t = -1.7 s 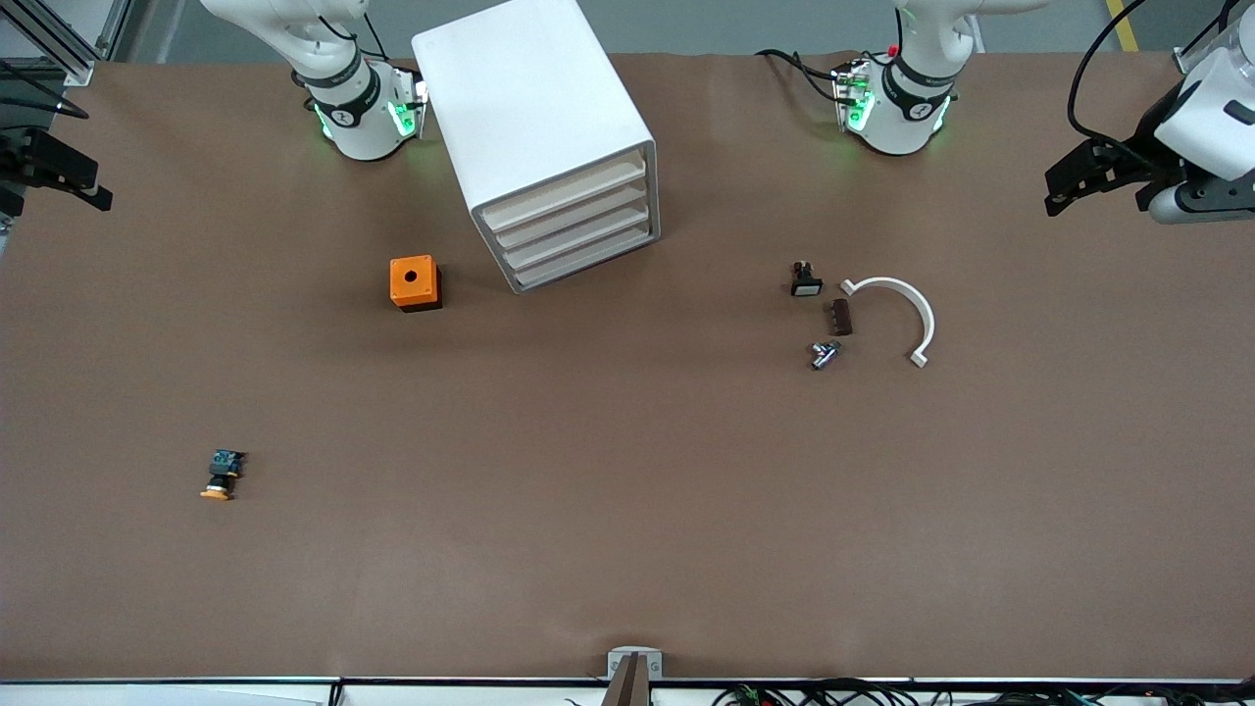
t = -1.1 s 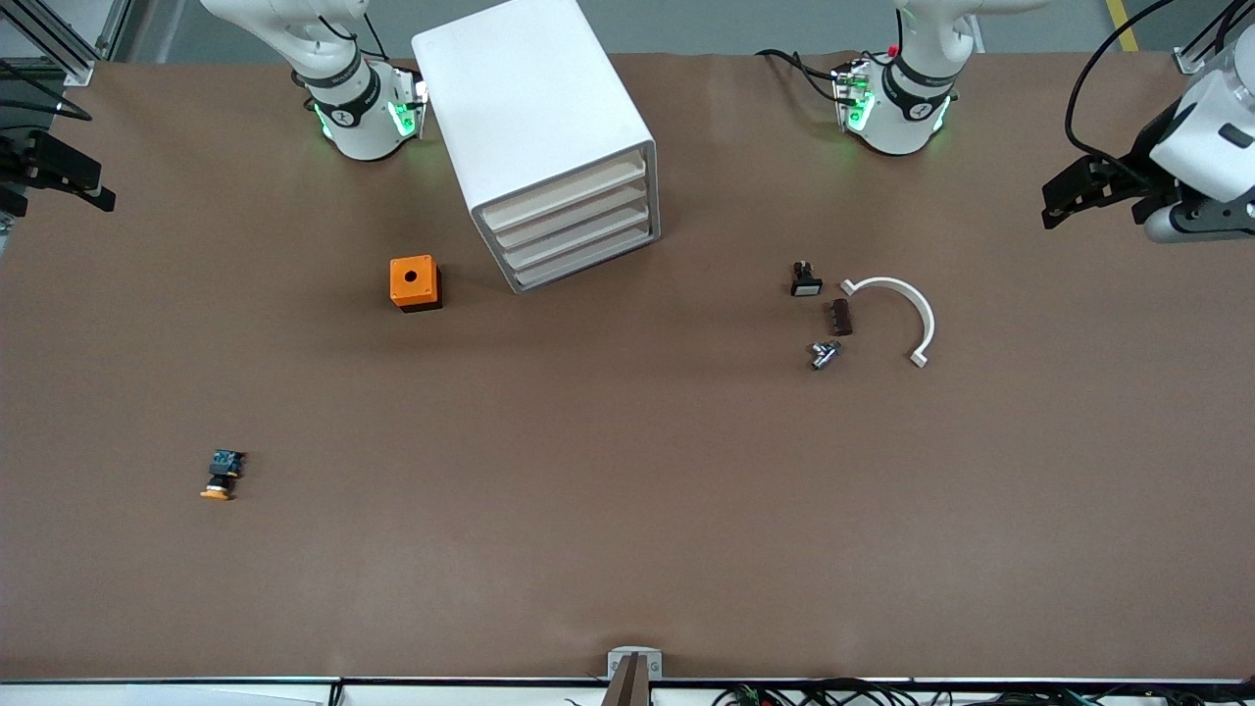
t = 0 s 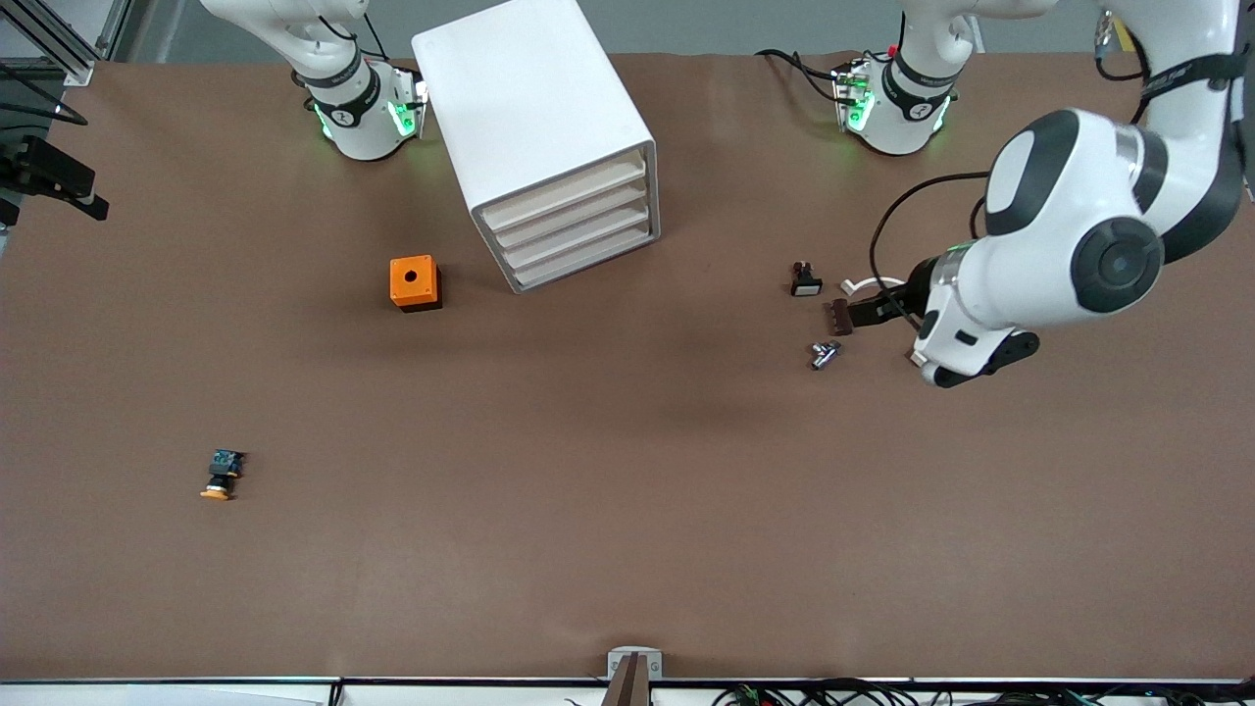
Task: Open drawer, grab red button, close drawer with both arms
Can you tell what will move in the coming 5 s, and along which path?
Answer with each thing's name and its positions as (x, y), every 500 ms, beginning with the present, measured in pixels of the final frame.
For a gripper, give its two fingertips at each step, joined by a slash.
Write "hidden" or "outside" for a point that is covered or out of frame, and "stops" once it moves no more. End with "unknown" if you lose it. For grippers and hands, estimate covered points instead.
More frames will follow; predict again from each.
white drawer: (541, 157) (541, 157) (541, 157) (541, 157) (541, 157) (541, 157) (541, 157) (547, 167) (584, 230) (603, 268) (606, 275)
red push button: hidden hidden hidden hidden hidden hidden hidden (559, 212) (595, 265) (610, 306) (612, 314)
robot's left gripper: (857, 309)/(917, 286) (762, 323)/(805, 279) (684, 344)/(703, 292) (640, 308)/(637, 257) (612, 278)/(604, 239) (596, 241)/(591, 209) (584, 218)/(581, 199) (585, 216)/(584, 210) (631, 287)/(629, 281) (674, 334)/(673, 322) (728, 387)/(727, 338)
robot's right gripper: (20, 218)/(104, 213) (42, 236)/(123, 231) (98, 299)/(167, 297) (90, 307)/(158, 315) (154, 300)/(209, 328) (247, 297)/(292, 341) (350, 303)/(383, 355) (441, 295)/(470, 347) (504, 283)/(535, 333) (547, 261)/(583, 305) (582, 270)/(619, 310)

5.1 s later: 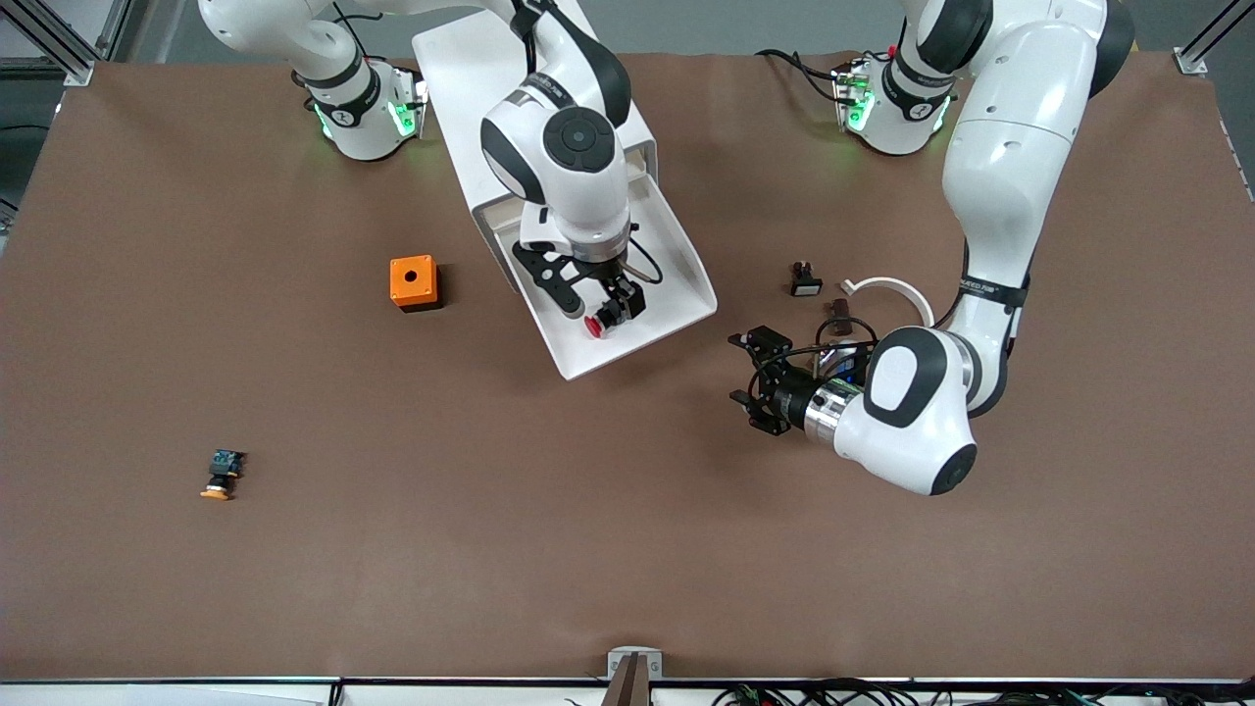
white drawer: (606, 275) (606, 275) (606, 275) (606, 275) (606, 275) (584, 240) (565, 205) (550, 174) (541, 157) stops
red push button: (612, 314) (614, 316) (614, 316) (591, 333) (424, 405) (320, 444) (287, 460) (271, 472) (267, 478) (276, 477) (285, 476)
robot's left gripper: (734, 391)/(732, 340) (765, 416)/(768, 357) (739, 421)/(761, 366) (711, 424)/(753, 384) (639, 382)/(689, 355) (593, 338)/(642, 313) (561, 287)/(608, 262) (544, 254)/(588, 226) (579, 307)/(624, 277) (736, 419)/(785, 383) (904, 393)/(967, 362)
robot's right gripper: (587, 272)/(625, 311) (593, 283)/(630, 320) (605, 301)/(624, 321) (589, 319)/(606, 337) (423, 389)/(446, 403) (302, 431)/(327, 439) (271, 448)/(294, 450) (258, 461)/(280, 464) (263, 467)/(285, 470) (273, 469)/(294, 472) (266, 467)/(302, 472)

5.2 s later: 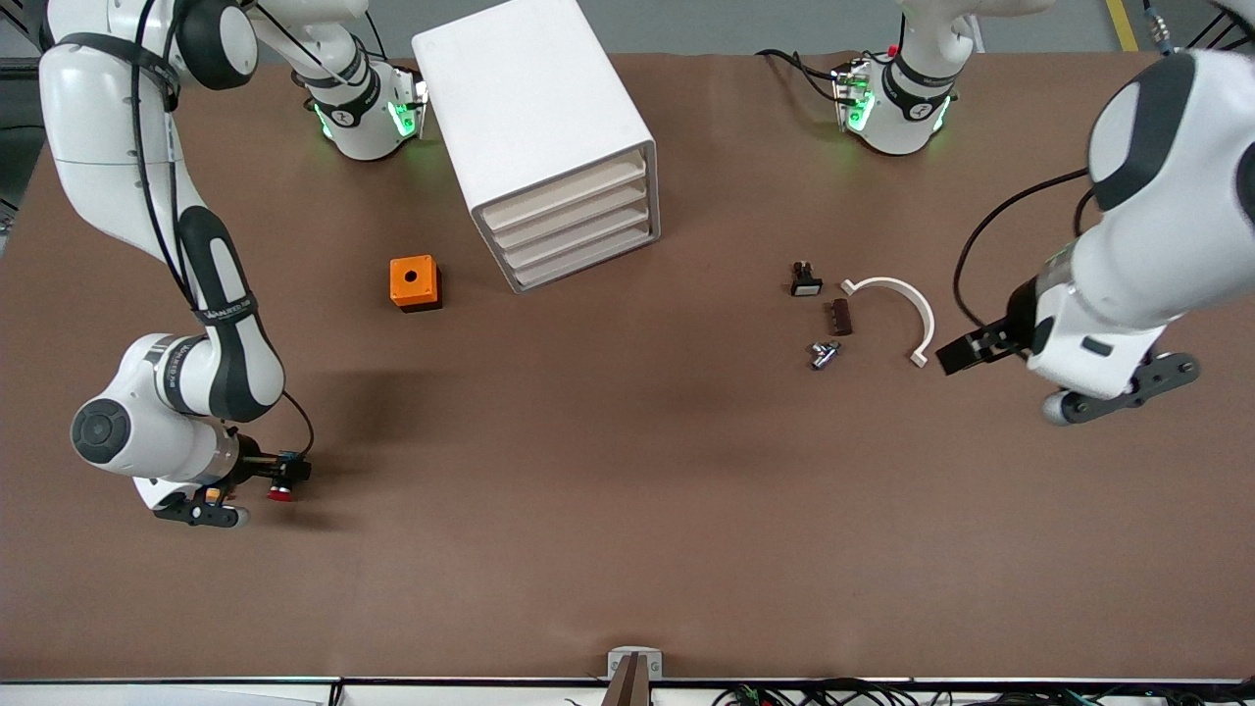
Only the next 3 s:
robot's left gripper: (949, 365)/(1018, 338) (1044, 286)/(1123, 268) (1031, 193)/(1114, 182) (1037, 192)/(1121, 183) stops
robot's right gripper: (254, 466)/(302, 472) (185, 433)/(242, 440) (77, 365)/(145, 374) outside/(78, 339) outside/(70, 293) (12, 233)/(96, 238) (26, 220)/(105, 225)

